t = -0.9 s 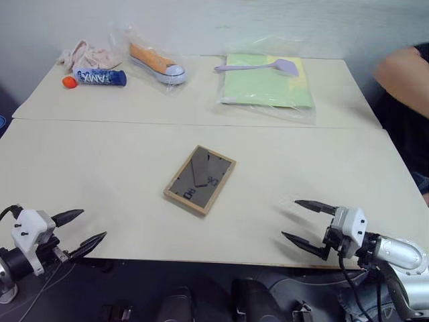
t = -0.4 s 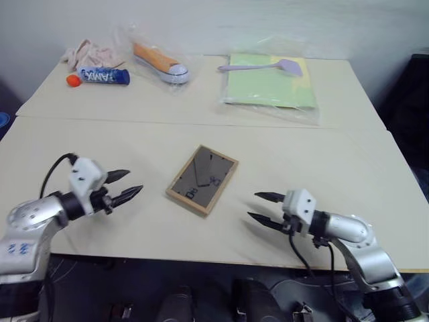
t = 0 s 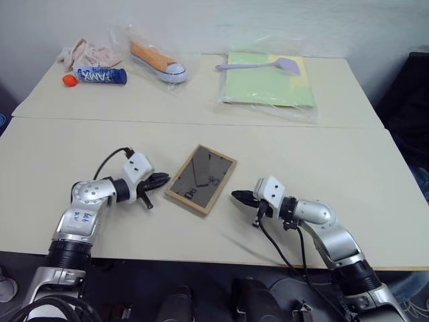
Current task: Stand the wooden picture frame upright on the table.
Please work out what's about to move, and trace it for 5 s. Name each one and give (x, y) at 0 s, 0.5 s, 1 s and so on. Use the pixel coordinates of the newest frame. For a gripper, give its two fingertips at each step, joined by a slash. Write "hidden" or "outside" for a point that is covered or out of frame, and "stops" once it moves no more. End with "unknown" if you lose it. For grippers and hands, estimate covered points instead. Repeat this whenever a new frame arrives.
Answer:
wooden picture frame: (200, 180) (206, 183) (211, 184) (213, 182) (213, 178) (214, 169) (214, 166) (214, 171) (214, 177) (218, 168) (225, 153)
left gripper: (169, 175)/(170, 178) (180, 191)/(180, 194) (172, 199)/(173, 199) (196, 199)/(201, 197) (204, 195)/(207, 192) (201, 189)/(203, 187) (199, 188)/(201, 186) (199, 190)/(201, 188) (198, 192)/(200, 189) (175, 183)/(181, 186) (139, 169)/(151, 182)
right gripper: (231, 192)/(231, 195) (231, 190)/(231, 192) (241, 195)/(241, 197) (237, 198)/(237, 201) (241, 191)/(239, 198) (230, 162)/(220, 180) (221, 149)/(208, 174) (224, 153)/(216, 180) (227, 158)/(224, 187) (228, 163)/(227, 178) (231, 169)/(228, 175)

